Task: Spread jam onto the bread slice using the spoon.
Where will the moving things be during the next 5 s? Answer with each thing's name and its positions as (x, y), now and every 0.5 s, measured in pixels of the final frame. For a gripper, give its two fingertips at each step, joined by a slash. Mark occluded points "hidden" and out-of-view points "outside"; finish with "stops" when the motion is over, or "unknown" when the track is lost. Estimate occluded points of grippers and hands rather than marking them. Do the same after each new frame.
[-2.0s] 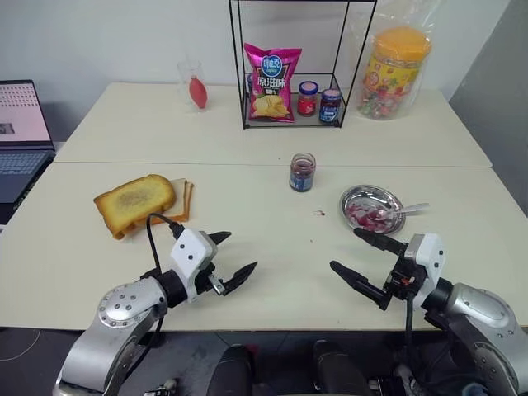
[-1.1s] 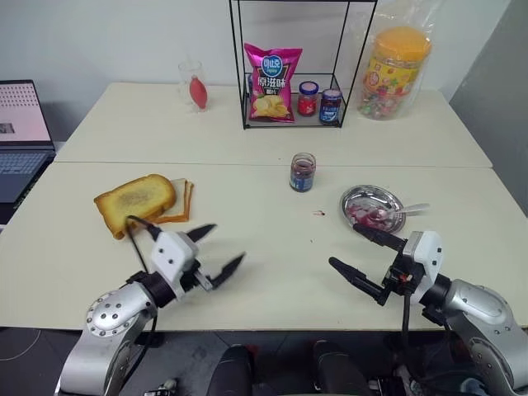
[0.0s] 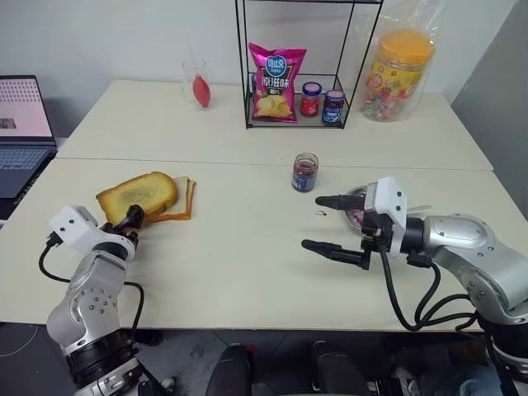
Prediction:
toasted bread slice: (137, 200) (149, 191) (165, 180) (284, 229) (283, 233) stops
left gripper: (138, 207)/(137, 223) (143, 197)/(144, 208) (152, 185)/(153, 193) (265, 228)/(261, 233) (266, 235)/(262, 242) (251, 235)/(235, 233) (249, 222)/(242, 234) (288, 212)/(302, 256) (304, 224)/(315, 269) stops
right gripper: (315, 200)/(301, 243) (321, 198)/(307, 240) (327, 194)/(312, 236) (346, 216)/(336, 260) (351, 229)/(337, 272) (358, 223)/(342, 265) (400, 203)/(402, 233) (438, 190)/(465, 206) (418, 192)/(428, 209) (407, 188)/(414, 206) (411, 191)/(413, 205)

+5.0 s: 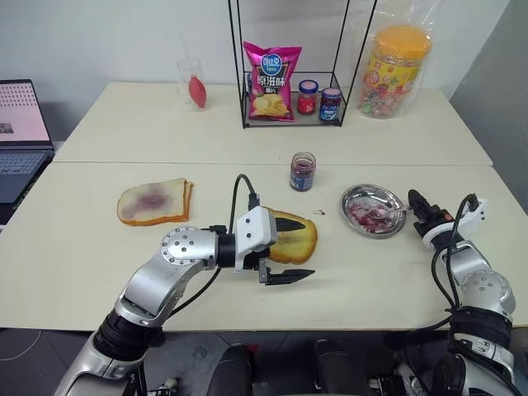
metal spoon: (396, 210) (394, 207) (355, 123) (319, 136) (305, 156) (304, 158) (309, 148) (311, 147) (312, 146) (313, 144) (312, 141)
left gripper: (305, 226)/(315, 271) (301, 222)/(312, 266) (257, 181)/(282, 210) (249, 172)/(276, 198) (248, 174)/(274, 200) (249, 171)/(274, 197) (250, 169)/(276, 195) (248, 167)/(273, 192) (249, 165)/(274, 190) (250, 164)/(275, 188) (248, 171)/(273, 197)
right gripper: (411, 191)/(413, 205) (409, 188)/(412, 200) (371, 82)/(371, 97) (320, 105)/(323, 117) (299, 130)/(306, 140) (301, 135)/(308, 144) (309, 125)/(314, 136) (314, 125)/(318, 137) (318, 123)/(322, 134) (323, 120)/(326, 131) (326, 114)/(329, 126)

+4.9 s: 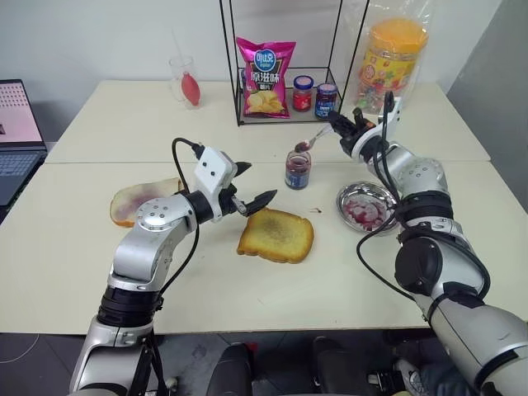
metal spoon: (314, 139) (301, 149) (269, 209) (284, 204) (280, 208) (283, 213) (297, 216) (280, 213) (298, 224) stops
left gripper: (252, 164)/(277, 190) (231, 196)/(254, 225) (217, 240)/(235, 275) (227, 238)/(245, 273) (228, 233)/(246, 267) (227, 229)/(245, 263) (229, 228)/(247, 262) (230, 229)/(247, 262) (233, 229)/(250, 263) stops
right gripper: (329, 113)/(332, 125) (314, 119)/(318, 131) (273, 178)/(279, 191) (281, 176)/(287, 188) (281, 181)/(286, 193) (291, 186)/(295, 198) (306, 189)/(310, 202) (290, 186)/(295, 199) (306, 197)/(311, 210) (310, 200)/(315, 212) (310, 200)/(315, 212)

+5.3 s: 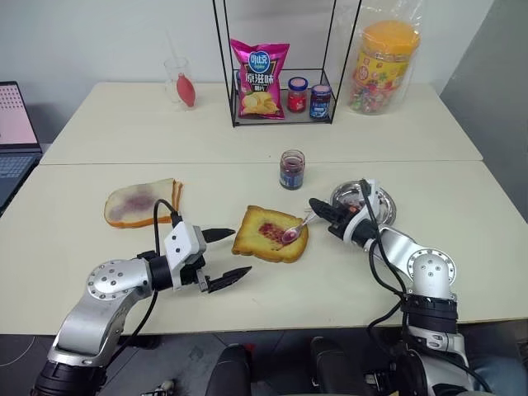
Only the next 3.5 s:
metal spoon: (301, 226) (301, 210) (310, 198) (351, 192) (391, 194) (385, 202) (382, 203) (381, 204)
left gripper: (236, 231)/(252, 266) (237, 225)/(254, 260) (248, 219)/(264, 255) (284, 209)/(298, 248) (328, 195)/(341, 237) (333, 198)/(346, 239) (306, 193)/(320, 233) (246, 183)/(265, 216)
right gripper: (310, 200)/(315, 212) (314, 183)/(318, 195) (326, 169)/(330, 181) (369, 165)/(372, 178) (405, 171)/(409, 185) (397, 176)/(402, 192) (412, 169)/(424, 182) (431, 163)/(452, 169)

